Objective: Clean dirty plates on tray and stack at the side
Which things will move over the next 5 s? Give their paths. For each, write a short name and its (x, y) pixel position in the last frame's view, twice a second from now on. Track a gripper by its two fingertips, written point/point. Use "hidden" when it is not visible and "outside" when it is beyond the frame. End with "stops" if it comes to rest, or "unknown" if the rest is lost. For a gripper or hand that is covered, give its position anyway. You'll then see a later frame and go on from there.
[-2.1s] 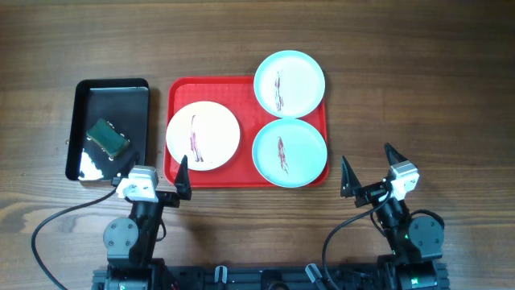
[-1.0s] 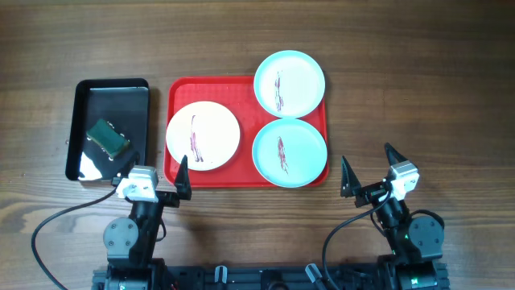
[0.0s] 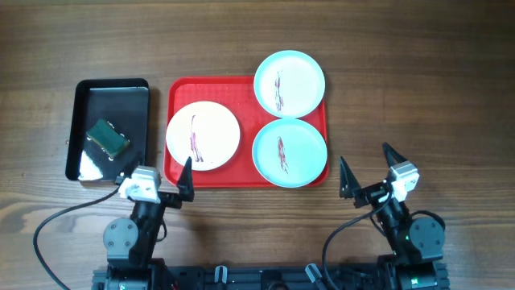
robot's left gripper: (144, 151)/(187, 157) (139, 137)/(184, 144) (137, 116)/(182, 118) (155, 105)/(196, 107) (126, 124)/(166, 105) (90, 155)/(124, 126) (90, 152)/(124, 124) (90, 152)/(124, 124) (99, 152)/(128, 126) (102, 143)/(126, 124) (97, 144)/(116, 128)
robot's right gripper: (342, 157)/(382, 143) (340, 151)/(381, 132) (337, 131)/(378, 112) (326, 117)/(362, 108) (282, 109)/(303, 106) (242, 115)/(254, 113) (237, 125)/(247, 124) (234, 130)/(235, 129) (242, 125)/(243, 125) stops

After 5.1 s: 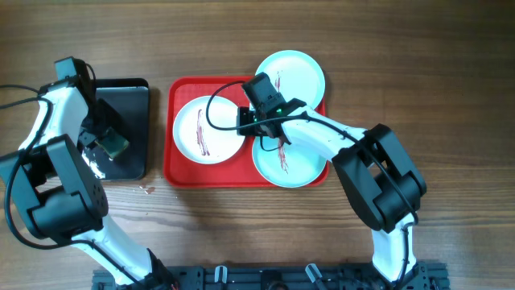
green and yellow sponge: (108, 138) (109, 140) (113, 135) (141, 121) (189, 117) (207, 130) (198, 142) (208, 145) (219, 133) (225, 124) (212, 120)
robot's left gripper: (98, 142)/(114, 128) (108, 144)/(115, 138) (114, 145)/(115, 145) (137, 112)/(138, 112) (192, 123)/(192, 123) (202, 134)/(203, 134) (200, 150)/(200, 150) (202, 142)/(202, 142) (224, 139)/(224, 139) (219, 121)/(219, 121) (223, 119)/(223, 119)

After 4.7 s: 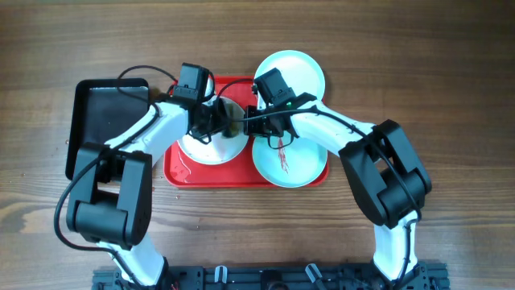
green and yellow sponge: (229, 123) (201, 118) (201, 117) (201, 116) (200, 115) (198, 112) (195, 109) (229, 122) (203, 125) (216, 138) (184, 110)
robot's left gripper: (229, 123)/(229, 123) (204, 117)/(204, 117) (220, 134)/(220, 134) (198, 144)/(198, 144) (204, 115)/(204, 115) (218, 147)/(218, 147) (182, 115)/(182, 115) (231, 120)/(231, 120) (204, 121)/(204, 121) (212, 150)/(212, 150) (197, 109)/(197, 109)

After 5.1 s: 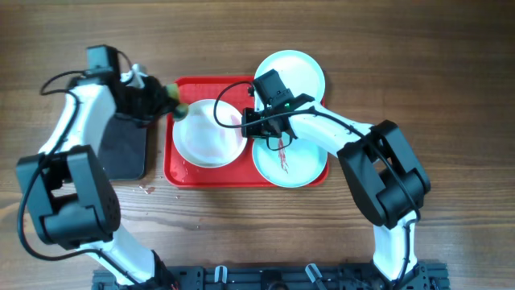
green and yellow sponge: (175, 101) (145, 110) (139, 112) (137, 113) (137, 113) (137, 113) (137, 113) (136, 112) (136, 111) (138, 110) (142, 110)
white plate: (210, 133) (222, 115) (223, 90) (224, 81) (226, 82) (302, 79) (378, 75) (378, 102) (378, 123) stops
robot's left gripper: (179, 106)/(179, 106) (138, 111)/(138, 111) (134, 113)/(134, 113) (134, 113)/(134, 113) (134, 113)/(134, 113) (134, 113)/(134, 113) (134, 113)/(134, 113) (134, 112)/(134, 112) (134, 111)/(134, 111) (136, 111)/(137, 110) (140, 110)/(140, 110)
robot's right gripper: (244, 130)/(244, 130) (255, 114)/(256, 114) (246, 92)/(246, 92) (249, 82)/(250, 82) (250, 83)/(251, 83) (253, 97)/(254, 97) (415, 96)/(416, 96) (411, 142)/(411, 142) (395, 129)/(407, 140) (326, 137)/(340, 140) (325, 149)/(336, 149)

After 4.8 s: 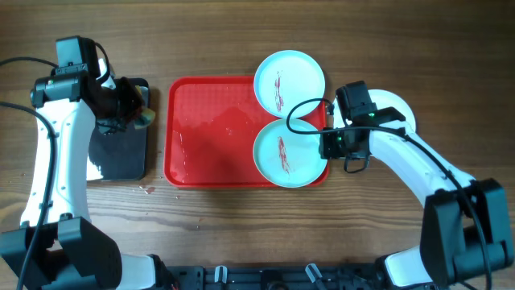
green and yellow sponge: (142, 110) (142, 110) (142, 109) (142, 109) (142, 108) (142, 107) (153, 109) (182, 126) (213, 142) (220, 141) (217, 148)
teal plate: (290, 152) (291, 152) (264, 150) (237, 148) (237, 148) (229, 144) (217, 141) stops
robot's left gripper: (140, 110)/(140, 110) (140, 110)/(140, 110) (140, 110)/(140, 110) (140, 110)/(140, 110) (140, 108)/(140, 108) (139, 107)/(140, 107) (150, 107)/(150, 107) (212, 128)/(212, 128) (214, 148)/(214, 148) (219, 134)/(219, 134) (206, 159)/(206, 159)
robot's right gripper: (320, 150)/(335, 150) (328, 148)/(329, 148) (314, 157)/(314, 157) (265, 146)/(266, 146) (257, 134)/(267, 135) (265, 147)/(269, 148) (250, 141)/(250, 141) stops

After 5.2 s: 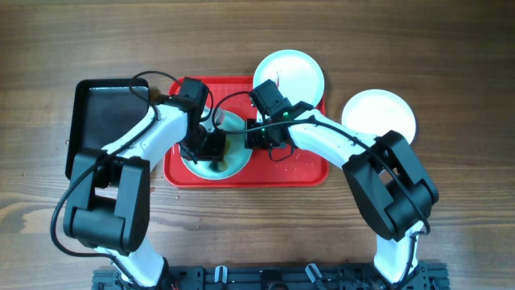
green and yellow sponge: (218, 154) (201, 151) (203, 153) (216, 148) (220, 142) (236, 158) (216, 138) (191, 145) (220, 134) (211, 144) (220, 156)
teal plate: (216, 145) (215, 146) (213, 147) (207, 146) (205, 147) (205, 155) (203, 143) (203, 149) (202, 145) (201, 151) (200, 154)
robot's left gripper: (221, 158)/(221, 158) (207, 139)/(208, 139) (207, 159)/(207, 159) (223, 150)/(223, 150) (185, 146)/(185, 146) (240, 162)/(240, 162) (202, 136)/(202, 136) (187, 153)/(187, 153) (227, 137)/(227, 137) (191, 145)/(191, 145) (232, 166)/(232, 166)
robot's right gripper: (250, 141)/(250, 141) (250, 140)/(250, 140) (249, 140)/(250, 140) (239, 139)/(239, 139) (235, 143)/(235, 143) (237, 143)/(237, 143) (236, 139)/(236, 139) (236, 141)/(236, 141) stops

